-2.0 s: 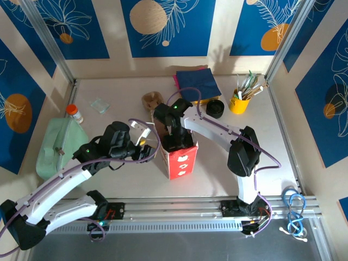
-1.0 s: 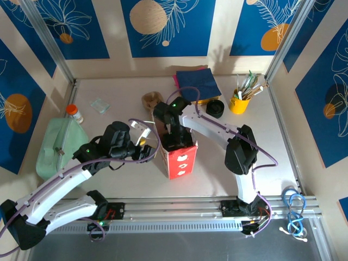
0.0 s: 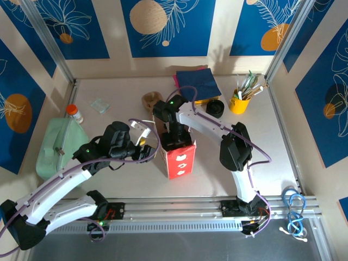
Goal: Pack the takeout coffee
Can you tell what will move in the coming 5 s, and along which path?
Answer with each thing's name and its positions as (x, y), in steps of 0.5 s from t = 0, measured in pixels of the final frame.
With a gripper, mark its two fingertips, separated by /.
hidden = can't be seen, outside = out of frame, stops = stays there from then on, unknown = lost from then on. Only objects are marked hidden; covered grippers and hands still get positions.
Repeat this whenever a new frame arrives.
robot's right gripper: (172, 153)/(184, 149) (172, 153)/(184, 149) (172, 153)/(184, 149) (169, 150)/(183, 146) (168, 150)/(184, 145) (168, 149)/(184, 143) (167, 146)/(183, 141) (169, 146)/(181, 142) (167, 140)/(179, 136) (165, 130)/(178, 126) (173, 111)/(186, 110)

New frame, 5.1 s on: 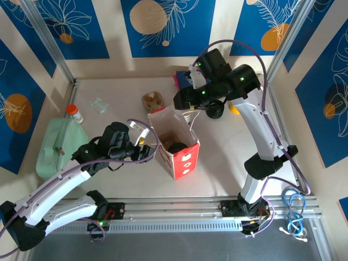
red paper bag: (174, 142) (174, 142) (173, 141) (171, 140) (170, 139) stops
coffee cup with black lid: (177, 151) (177, 151) (175, 150) (173, 149) (171, 149) stops
robot's left gripper: (144, 142)/(155, 149) (141, 139)/(152, 145) (139, 133)/(148, 136) (140, 128)/(148, 129) (142, 123)/(149, 124) (142, 120)/(149, 121) (134, 125)/(143, 126) (118, 131)/(129, 133) (114, 132)/(127, 134) stops
robot's right gripper: (177, 107)/(189, 106) (205, 93)/(218, 95) (233, 93)/(247, 97) (238, 90)/(251, 95) (240, 91)/(253, 97) (239, 91)/(252, 96) (239, 90)/(252, 96) (237, 85)/(249, 89) (238, 83)/(247, 86) (241, 85)/(249, 88) (242, 87)/(247, 89)

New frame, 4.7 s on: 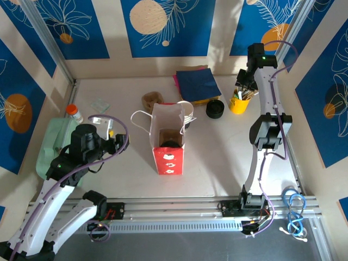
brown paper-wrapped straw: (245, 94) (245, 94) (244, 92) (241, 82) (220, 82) (197, 90) (187, 112) (176, 118) (172, 125) (174, 138) (175, 140)
robot's right gripper: (241, 86)/(248, 89) (242, 88)/(246, 89) (244, 86)/(245, 86) (245, 78)/(245, 78) (242, 76)/(242, 76) (220, 82)/(220, 82) (207, 106)/(207, 106) (191, 107)/(191, 107) (176, 106)/(176, 106) (172, 108)/(176, 107) (180, 97)/(192, 96)

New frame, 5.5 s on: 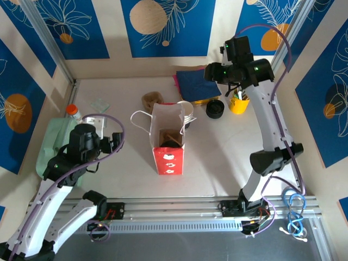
navy blue napkin: (197, 85) (197, 85) (197, 85) (197, 85) (197, 85) (197, 85) (197, 84) (197, 57) (184, 78) (172, 99) (159, 120)
robot's right gripper: (209, 75)/(222, 77) (198, 77)/(211, 78) (196, 80)/(208, 81) (194, 86)/(206, 87) (195, 90)/(206, 90) (199, 89)/(203, 90) (201, 84)/(202, 84) (206, 56)/(207, 56) (186, 64)/(186, 64) (169, 106)/(169, 106) (171, 120)/(171, 120)

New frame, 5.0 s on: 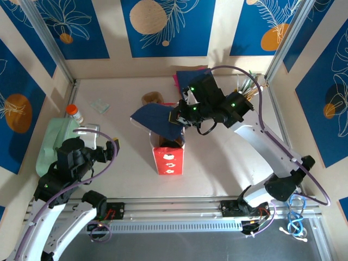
navy blue napkin: (159, 120) (163, 127) (166, 132) (165, 130) (164, 130) (165, 130) stops
robot's right gripper: (171, 120)/(171, 120) (169, 129)/(170, 129) (173, 139)/(173, 139) (169, 136)/(174, 135) (167, 130)/(172, 130) (160, 134)/(165, 134) (162, 135)/(167, 134) (157, 122)/(165, 121) (178, 87)/(190, 88) (198, 77)/(211, 79) (195, 81)/(207, 82)

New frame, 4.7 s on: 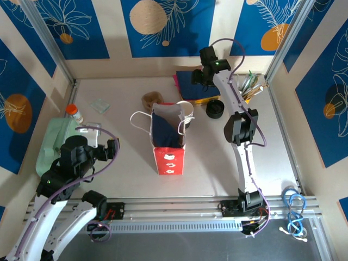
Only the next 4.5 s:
navy blue napkin: (197, 84) (197, 84) (196, 84) (196, 83) (196, 81) (197, 65) (194, 56) (171, 79) (154, 105) (156, 121)
robot's left gripper: (94, 135)/(115, 138) (94, 135)/(115, 137) (94, 135)/(115, 137) (94, 135)/(115, 137) (93, 135)/(115, 137) (93, 135)/(115, 137) (99, 136)/(119, 138) (109, 129)/(127, 133) stops
robot's right gripper: (196, 82)/(209, 83) (194, 84)/(207, 85) (194, 89)/(205, 89) (198, 88)/(203, 88) (199, 86)/(201, 87) (203, 69)/(203, 69) (207, 58)/(207, 59) (177, 84)/(177, 84) (165, 115)/(165, 115) (171, 130)/(171, 130)

